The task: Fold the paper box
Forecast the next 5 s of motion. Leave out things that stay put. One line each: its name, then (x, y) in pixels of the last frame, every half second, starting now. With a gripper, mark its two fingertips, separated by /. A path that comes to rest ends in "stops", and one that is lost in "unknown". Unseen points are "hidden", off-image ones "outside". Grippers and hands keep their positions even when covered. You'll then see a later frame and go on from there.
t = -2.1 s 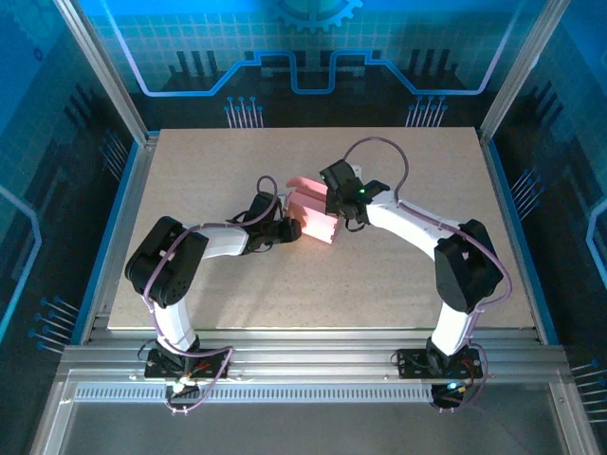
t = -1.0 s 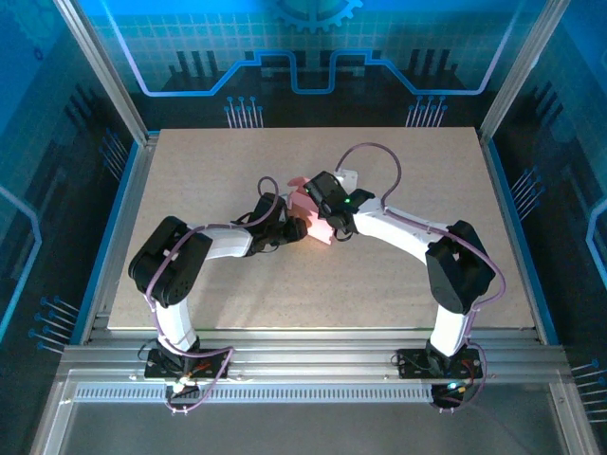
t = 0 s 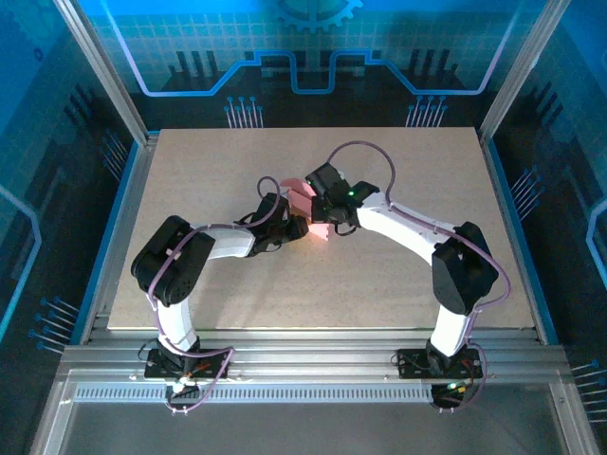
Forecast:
pink paper box: (308, 209) (311, 208) (313, 207) (315, 206) (314, 206) (314, 205) (312, 204) (309, 204) (308, 204) (315, 203) (321, 202)
robot's left gripper: (298, 229)/(305, 227) (298, 229)/(305, 227) (300, 229)/(307, 227) (299, 229)/(307, 227) (299, 229)/(307, 227) (299, 232)/(305, 229) (298, 232)/(305, 229) (300, 230)/(308, 226) (300, 229)/(307, 225) (298, 230)/(305, 226) (282, 243)/(289, 238)
robot's right gripper: (325, 211)/(325, 211) (324, 213)/(324, 213) (334, 204)/(335, 204) (334, 204)/(335, 204) (335, 204)/(336, 204) (332, 209)/(332, 209) (331, 209)/(331, 209) (322, 211)/(322, 211) (317, 219)/(317, 218) (319, 225)/(320, 225) (310, 237)/(325, 221)

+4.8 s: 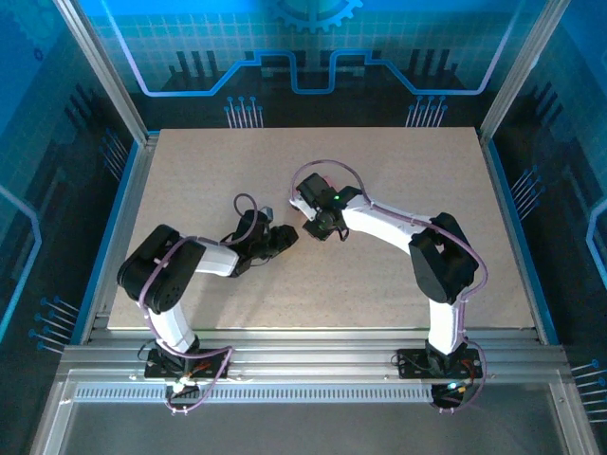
pink paper box: (320, 201) (323, 203) (325, 204) (321, 207) (317, 214) (316, 213) (314, 210) (311, 206) (308, 203) (308, 202) (312, 199)
robot's left gripper: (288, 240)/(295, 235) (264, 243)/(273, 238) (258, 184)/(288, 180) (277, 174)/(300, 173) (294, 192)/(308, 192) (297, 199)/(304, 198) (294, 197)/(298, 196) (291, 196)/(294, 194) (288, 193)/(291, 192) stops
robot's right gripper: (316, 230)/(322, 223) (305, 237)/(324, 219) (328, 203)/(352, 198) (328, 215)/(344, 201) (343, 200)/(362, 192) (344, 221)/(359, 230) (337, 215)/(348, 228) (328, 205)/(337, 218) (329, 202)/(341, 217) (322, 200)/(334, 215) (320, 200)/(327, 209)

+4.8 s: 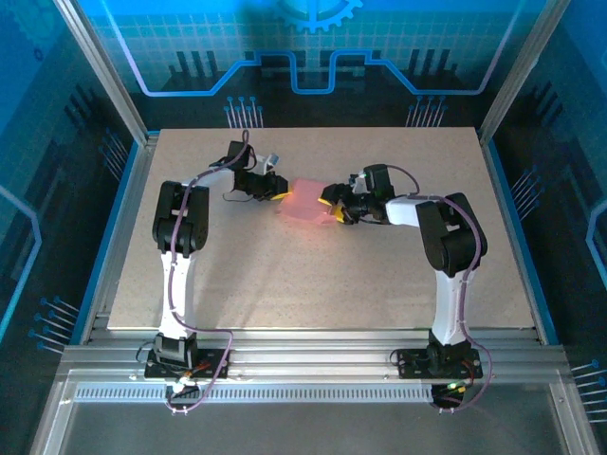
pink paper box: (307, 202) (318, 195) (329, 189) (330, 191) (335, 188) (337, 187) (335, 199) (334, 200) (334, 200) (323, 202) (317, 201)
robot's left gripper: (287, 193)/(290, 192) (280, 196)/(289, 192) (275, 178)/(295, 194) (305, 187)/(315, 218) (310, 185)/(315, 202) (313, 190)/(315, 199) (313, 203)/(314, 210) (314, 204)/(315, 210) (317, 205)/(319, 217) (321, 211)/(323, 223) (320, 213)/(321, 219)
robot's right gripper: (319, 199)/(329, 211) (321, 200)/(326, 208) (343, 191)/(347, 200) (347, 194)/(350, 203) (348, 191)/(351, 200) (349, 190)/(352, 199) (348, 190)/(353, 206) (348, 194)/(353, 209) (348, 198)/(351, 207) (340, 191)/(346, 209) (332, 198)/(340, 208)

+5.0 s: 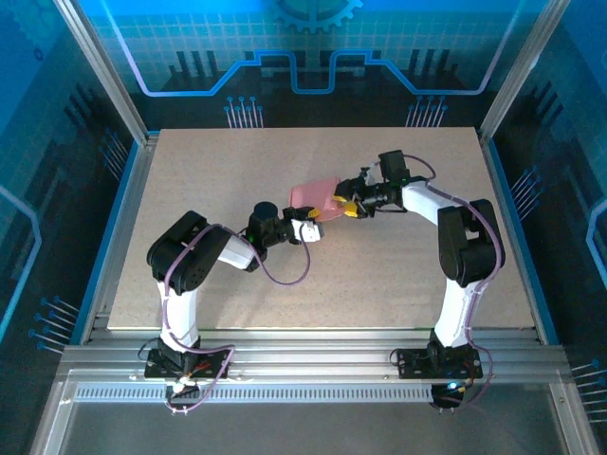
pink paper box: (317, 201) (313, 204) (304, 203) (305, 203) (305, 203) (304, 201) (301, 200) (302, 199) (304, 198) (314, 198) (321, 197)
robot's left gripper: (320, 213)/(321, 220) (321, 201)/(328, 227) (315, 199)/(322, 226) (311, 209)/(314, 227) (310, 213)/(311, 218) (310, 213)/(310, 215) (308, 213)/(309, 214) (306, 210)/(306, 210) (306, 208)/(306, 209) (303, 199)/(312, 226) (306, 203)/(310, 213)
robot's right gripper: (332, 197)/(340, 208) (331, 204)/(337, 211) (341, 199)/(344, 205) (336, 196)/(346, 210) (332, 196)/(342, 211) (325, 184)/(339, 195) (321, 187)/(334, 198) (311, 192)/(323, 206) (311, 197)/(316, 204) (325, 192)/(330, 200) (330, 195)/(335, 204)

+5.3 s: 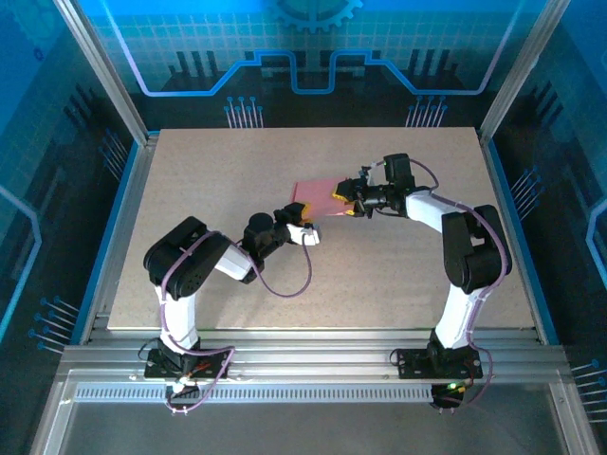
pink paper box: (322, 198) (320, 203) (321, 215) (322, 228) (322, 238) (321, 241) (322, 243) (327, 242) (328, 244) stops
robot's left gripper: (309, 207)/(310, 213) (308, 210)/(310, 217) (312, 215)/(313, 223) (311, 234)/(311, 241) (311, 240)/(311, 247) (310, 240)/(310, 248) (309, 236)/(311, 250) (312, 240)/(315, 254) (314, 240)/(318, 252) stops
robot's right gripper: (331, 195)/(336, 204) (339, 190)/(348, 207) (361, 193)/(380, 189) (354, 221)/(371, 205) (347, 224)/(353, 217) (347, 220)/(347, 220) (348, 222)/(349, 222) (355, 224)/(355, 224) (358, 226)/(358, 226) (359, 228)/(359, 228) (360, 233)/(361, 233)

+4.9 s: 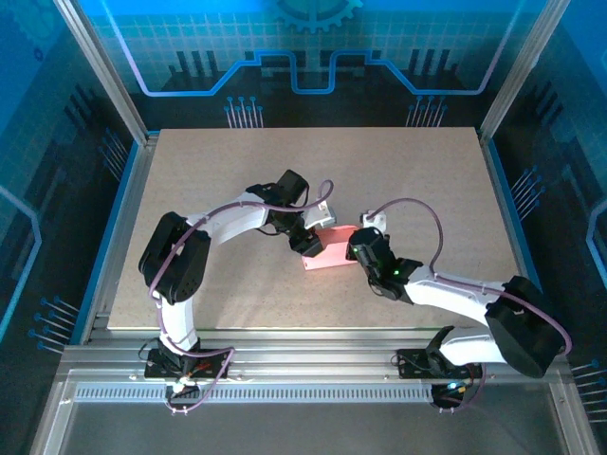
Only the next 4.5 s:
robot's left gripper: (317, 241)/(321, 252) (314, 235)/(323, 257) (315, 212)/(329, 240) (299, 223)/(313, 241) (300, 236)/(306, 243) (298, 240)/(299, 241) (301, 236)/(301, 236) (304, 232)/(304, 232) stops

